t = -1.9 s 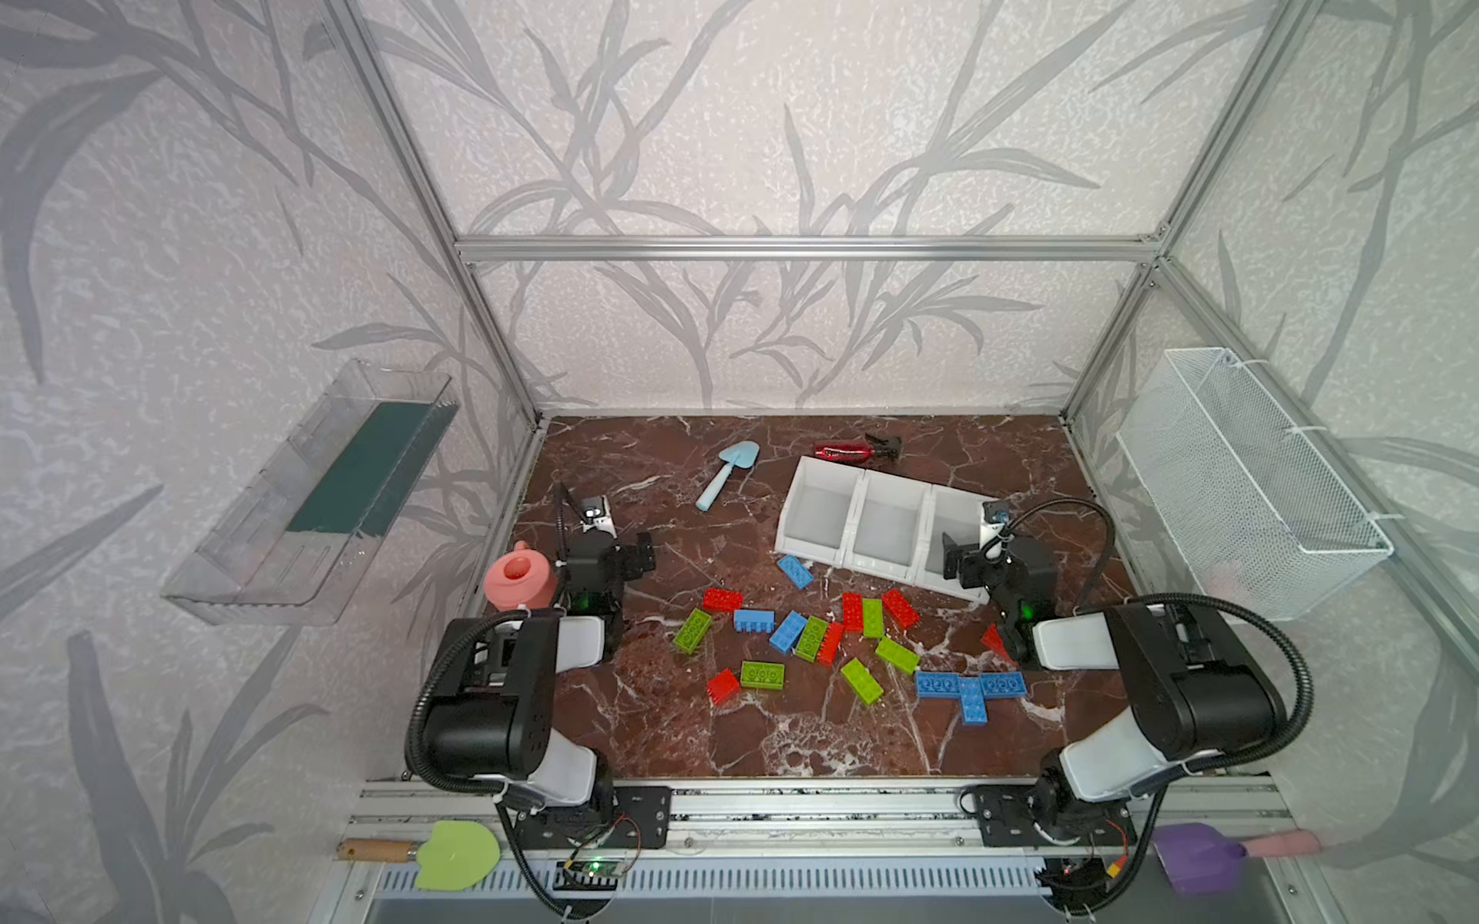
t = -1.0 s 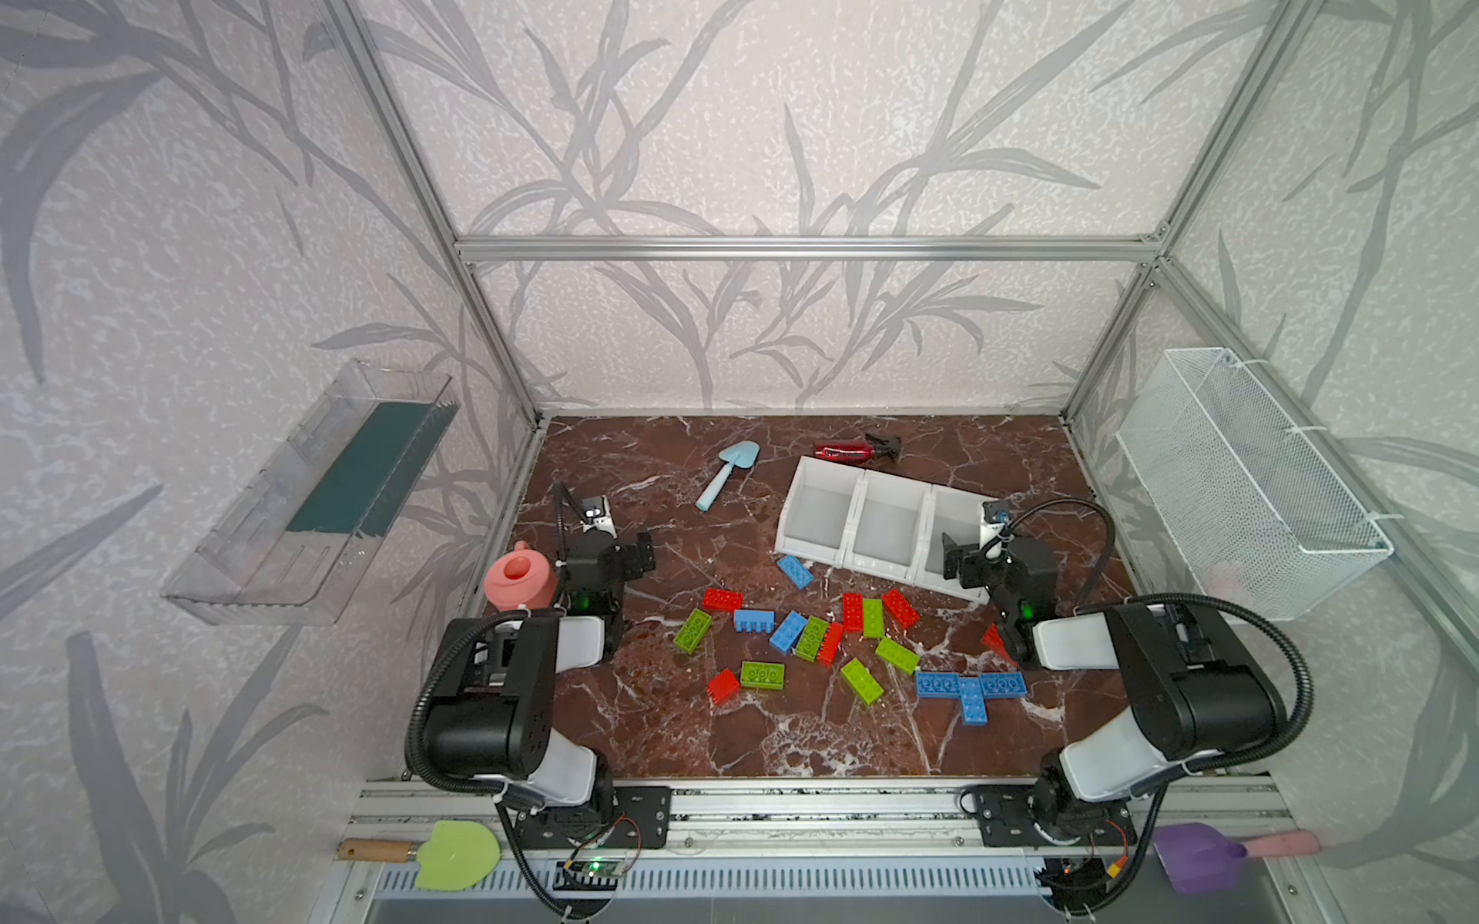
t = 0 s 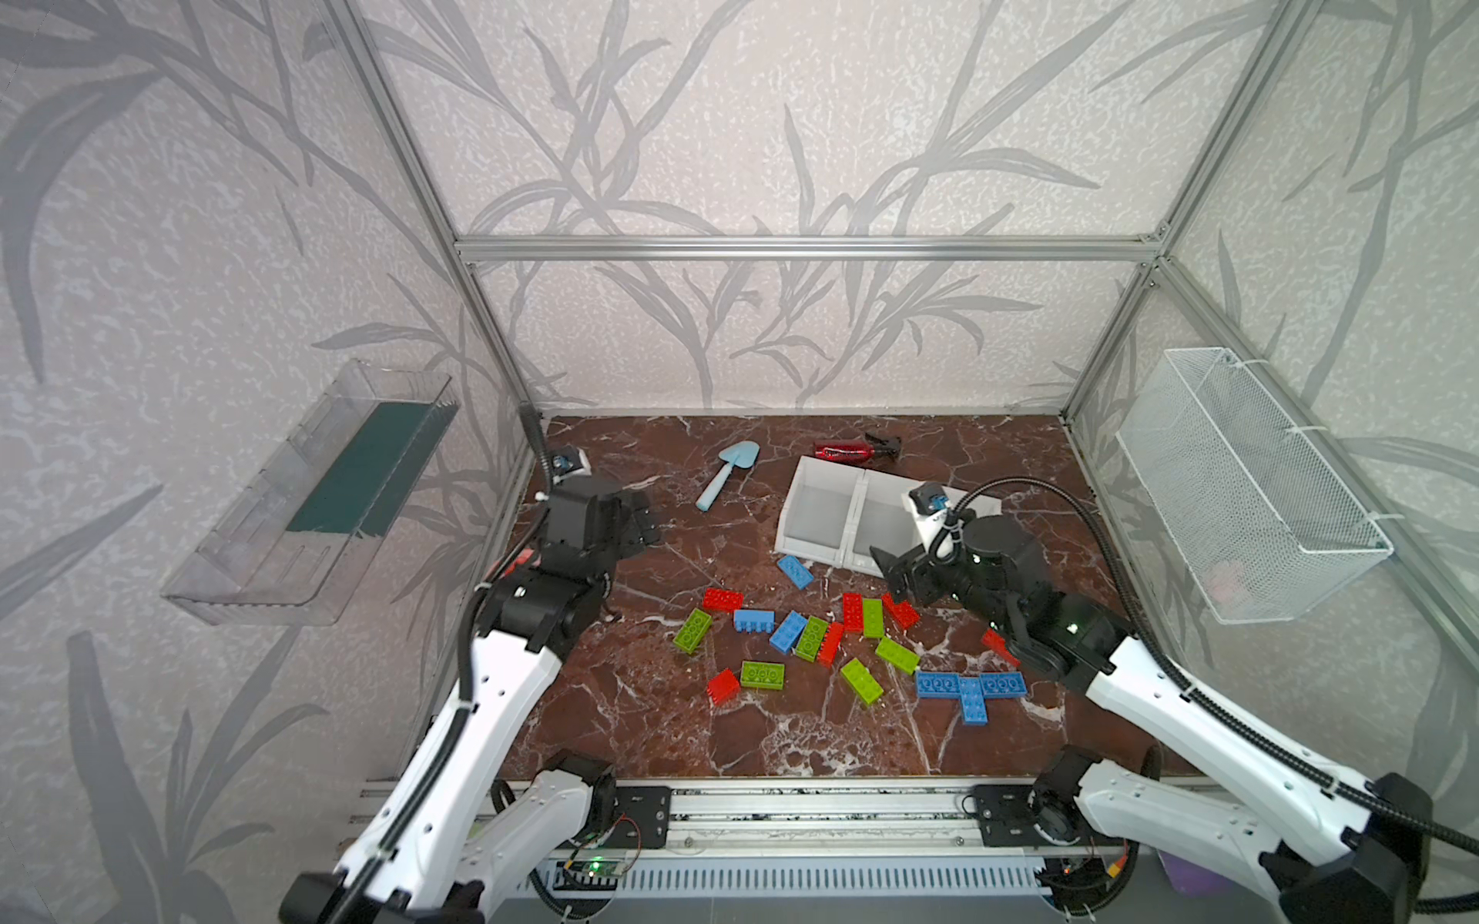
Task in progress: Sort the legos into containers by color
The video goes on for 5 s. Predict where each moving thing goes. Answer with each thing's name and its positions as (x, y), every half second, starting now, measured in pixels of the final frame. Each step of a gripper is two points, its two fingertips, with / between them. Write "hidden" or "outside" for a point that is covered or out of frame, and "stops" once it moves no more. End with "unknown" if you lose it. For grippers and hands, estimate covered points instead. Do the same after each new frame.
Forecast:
blue lego brick: (753, 621) (753, 621) (753, 620) (752, 618) (751, 615) (757, 571) hidden hidden (830, 515) stops
robot's left gripper: (572, 525)/(637, 502) (581, 597)/(638, 573) (544, 608)/(603, 578) (548, 606)/(607, 577) (556, 604)/(615, 577) (583, 591)/(644, 573) (600, 596)/(661, 583) (609, 599)/(670, 587) (621, 602)/(680, 593) (676, 597)/(733, 601) (726, 631)/(776, 642)
robot's right gripper: (874, 547)/(928, 515) (793, 611)/(819, 568) (753, 634)/(768, 600) (747, 634)/(757, 607) (749, 629)/(752, 618) (750, 593)/(755, 582) (806, 506)/(815, 501) (809, 499)/(818, 496) (808, 497)/(833, 488) (856, 543)/(892, 527) (880, 599)/(913, 587)

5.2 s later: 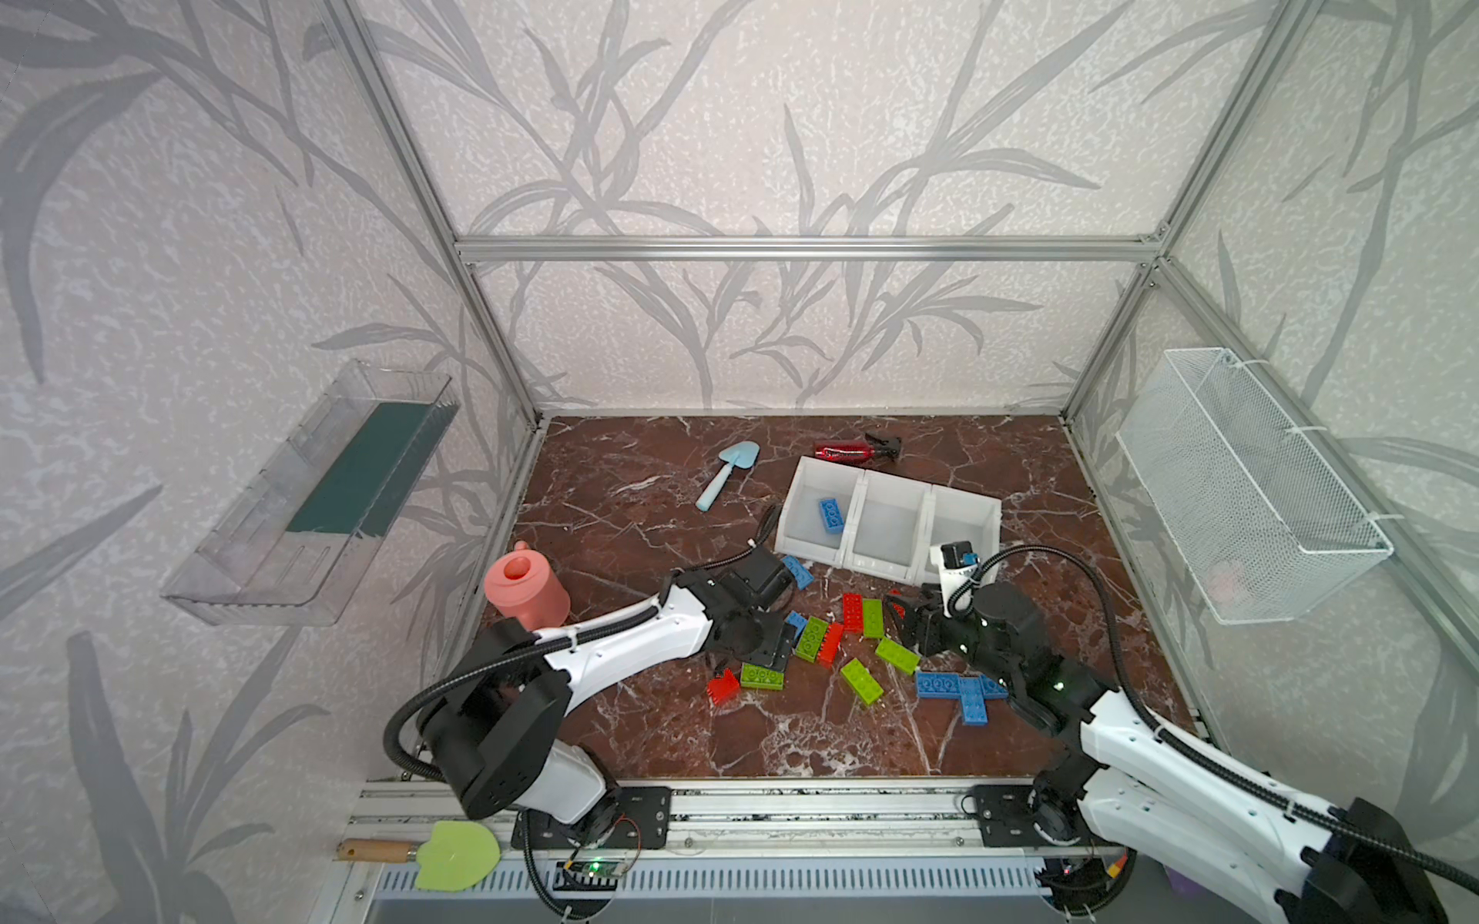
blue lego brick: (788, 631) hidden hidden hidden hidden hidden hidden (814, 519) stops
robot's left gripper: (738, 642)/(785, 654) (758, 638)/(795, 649) (771, 636)/(791, 642) (772, 618)/(789, 623) (782, 569)/(800, 573) (812, 524)/(829, 528) (808, 504)/(824, 505) (804, 505)/(838, 507) (790, 506)/(832, 509) (765, 596)/(807, 601) (741, 615)/(782, 619)
robot's right gripper: (886, 597)/(920, 586) (892, 593)/(926, 584) (892, 594)/(926, 585) (893, 595)/(927, 587) (893, 594)/(927, 587) (896, 592)/(929, 587) (896, 593)/(930, 588) (903, 592)/(936, 589) (953, 609)/(990, 613) (982, 653)/(1023, 668) (972, 695)/(1006, 704)

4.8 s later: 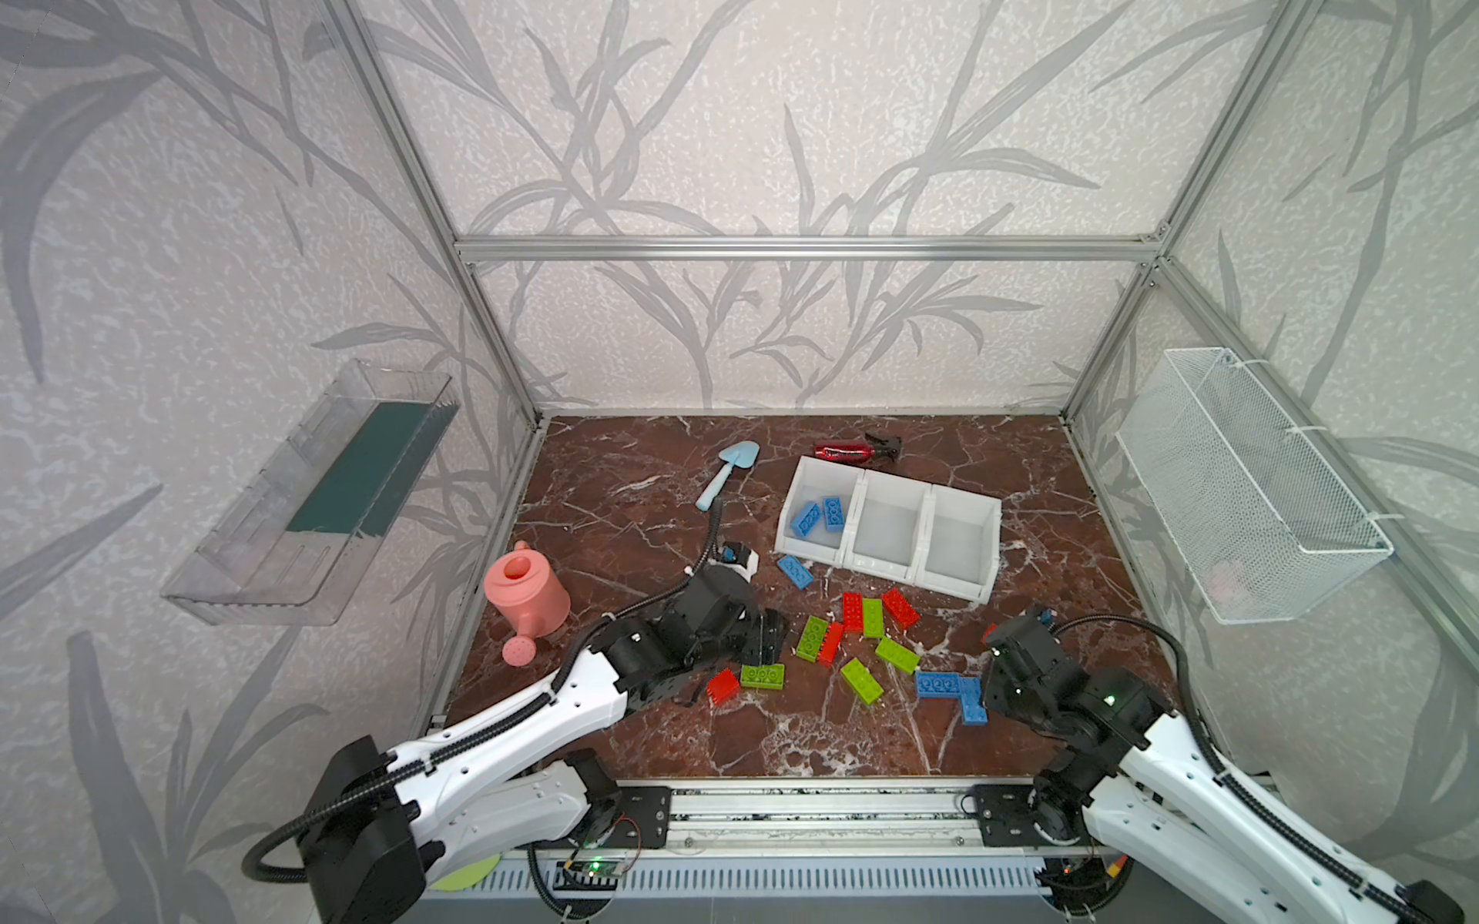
blue lego brick: (973, 702) hidden hidden hidden hidden (830, 497) (823, 513) (818, 527) (818, 527) hidden hidden
robot's left gripper: (746, 621)/(787, 625) (738, 617)/(780, 622) (733, 620)/(775, 625) (721, 619)/(764, 623) (704, 636)/(746, 638) (700, 650)/(741, 651) (698, 649)/(741, 650) (696, 638)/(749, 637) (721, 605)/(774, 597) (756, 594)/(806, 585) (770, 583)/(818, 573)
robot's right gripper: (982, 680)/(1009, 690) (960, 704)/(994, 711) (956, 707)/(975, 709) (941, 669)/(959, 669) (870, 579)/(887, 576) (832, 522)/(846, 521) (818, 504)/(840, 504) (823, 497)/(851, 497) (878, 563)/(907, 560) (922, 601)/(953, 600) (921, 605)/(954, 604)

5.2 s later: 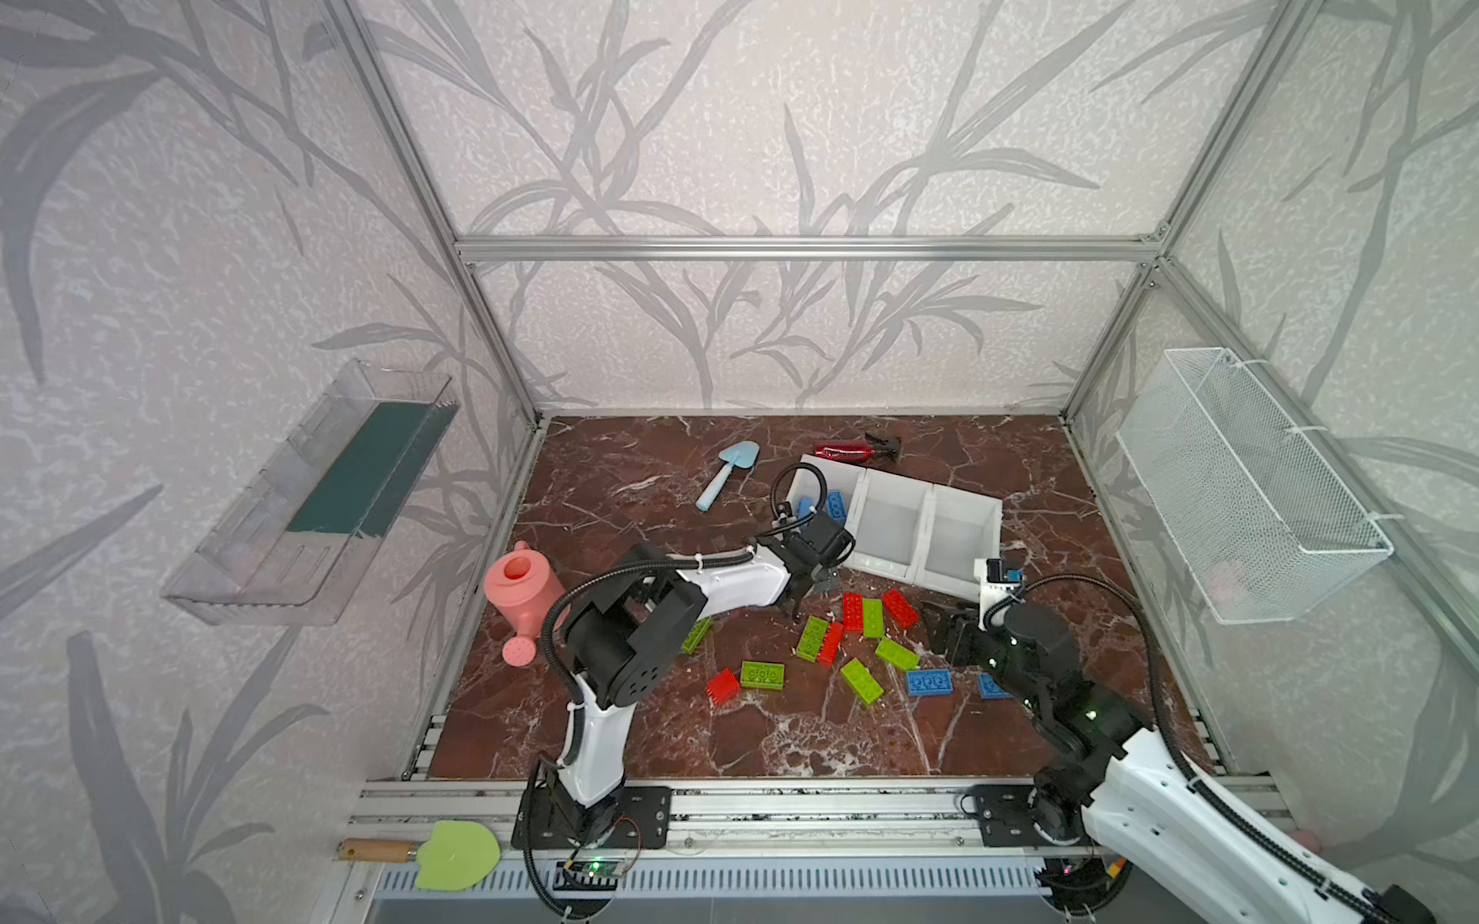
robot's left gripper: (772, 578)/(819, 567) (776, 574)/(809, 567) (777, 579)/(796, 576) (770, 587)/(786, 587) (789, 546)/(805, 548) (817, 499)/(833, 502) (809, 497)/(834, 500) (801, 500)/(836, 504) (770, 520)/(825, 524) (696, 569)/(752, 569) (696, 612)/(748, 609)
robot's right gripper: (921, 604)/(954, 603) (921, 604)/(954, 603) (922, 603)/(954, 601) (926, 600)/(958, 598) (925, 602)/(957, 600) (924, 603)/(957, 601) (924, 603)/(957, 602) (923, 607)/(964, 605) (943, 620)/(991, 624) (983, 653)/(1037, 679) (976, 664)/(1027, 700)

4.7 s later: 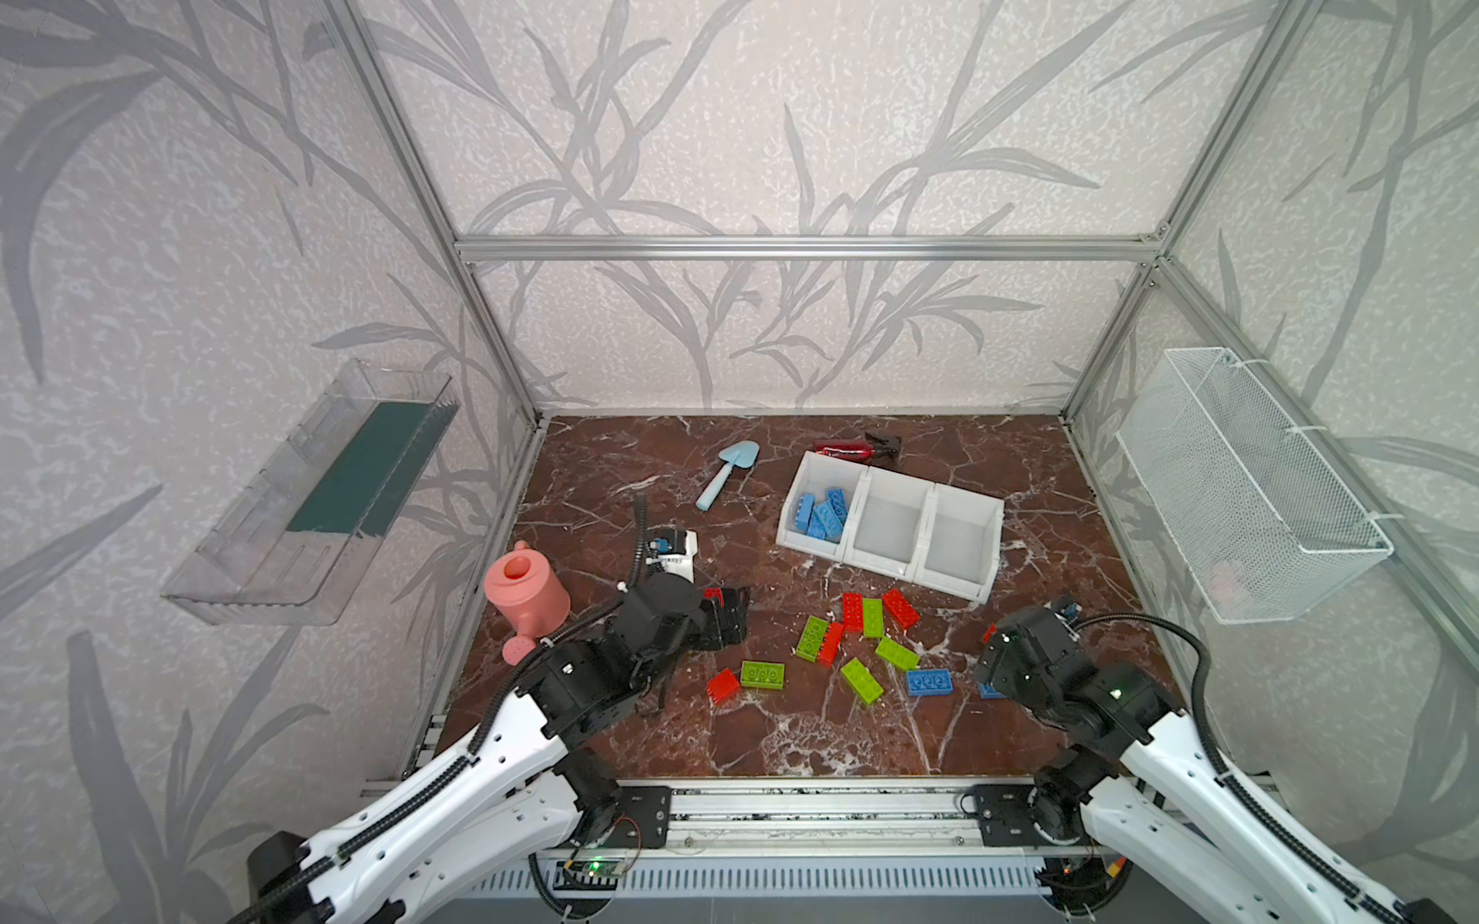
blue lego brick: (1003, 684) (1003, 684) (996, 680) (989, 677) hidden (923, 555) (859, 487) (827, 496) stops
robot's left gripper: (692, 592)/(747, 591) (697, 614)/(749, 611) (694, 618)/(747, 614) (691, 615)/(743, 611) (682, 614)/(735, 608) (661, 606)/(713, 596) (665, 614)/(716, 604) (681, 625)/(734, 620) (721, 613)/(778, 623) (770, 612)/(824, 641) (843, 636)/(885, 684)
robot's right gripper: (984, 655)/(1039, 685) (972, 664)/(1020, 699) (971, 662)/(1000, 683) (968, 658)/(986, 670) (953, 630)/(970, 638) (910, 553)/(925, 557) (850, 492)/(864, 495) (814, 479)/(835, 483) (827, 477)/(854, 484) (891, 490)/(921, 498) (955, 570)/(987, 587)

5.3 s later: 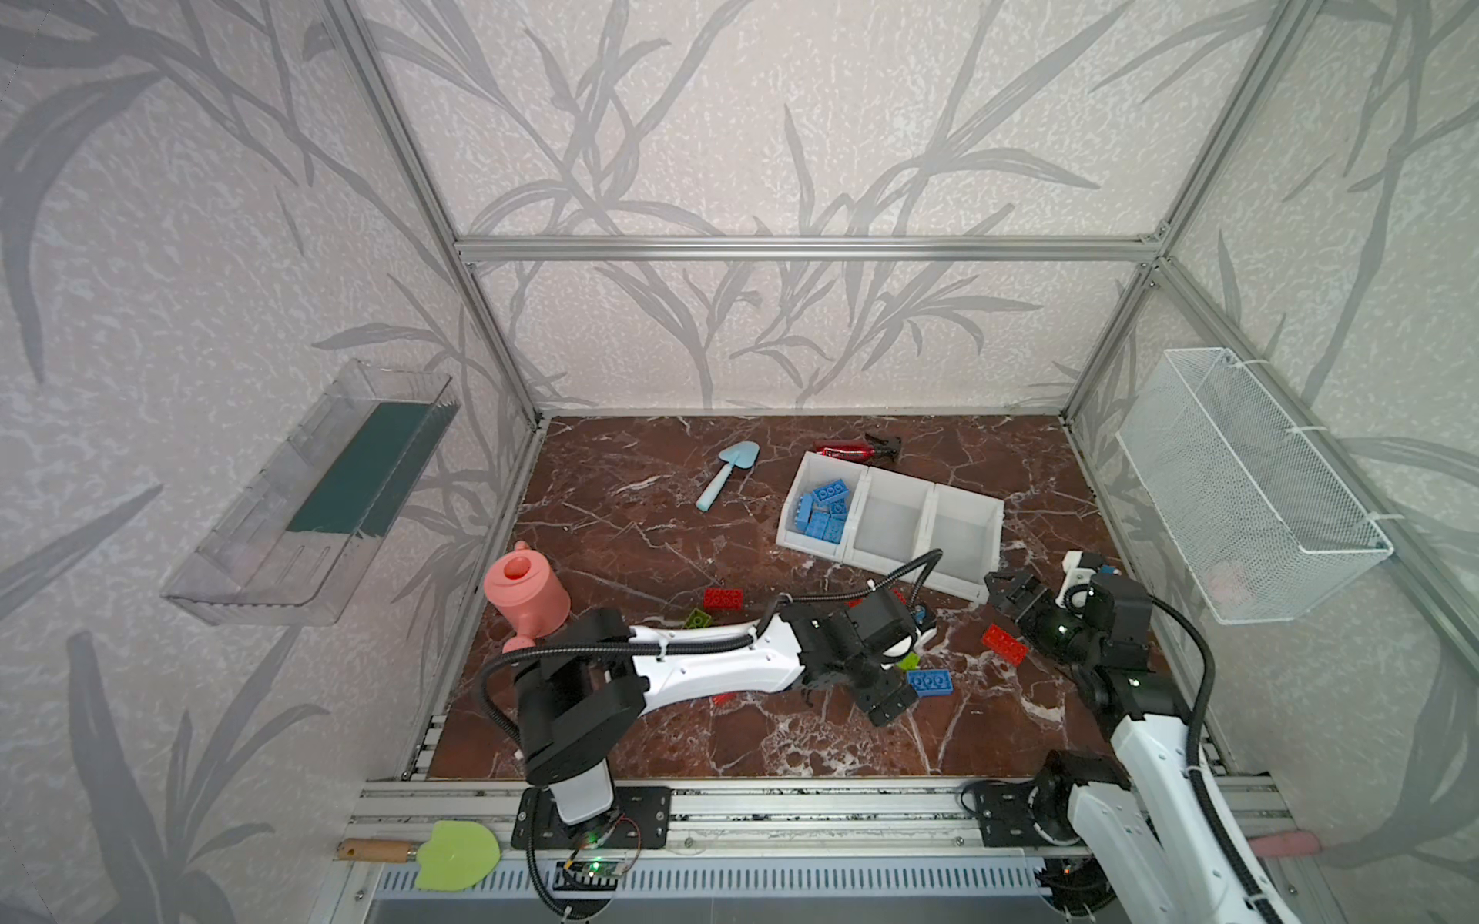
blue lego brick: (929, 681) (929, 681) hidden hidden hidden hidden hidden (817, 516) stops
robot's left gripper: (873, 653)/(908, 704) (916, 666)/(944, 719) (932, 670)/(948, 701) (935, 669)/(944, 686) (917, 635)/(927, 651) (846, 542)/(861, 552) (830, 484)/(844, 490) (825, 482)/(843, 489) (808, 489)/(842, 500) (765, 511)/(822, 522) (722, 581)/(779, 589)
robot's right gripper: (985, 576)/(1013, 604) (989, 582)/(1007, 616) (989, 580)/(1007, 613) (988, 580)/(1006, 612) (987, 578)/(1004, 610) (959, 584)/(981, 609) (945, 590)/(969, 611) (933, 591)/(960, 605) (910, 616)/(948, 615) (890, 654)/(936, 641) (893, 670)/(941, 653)

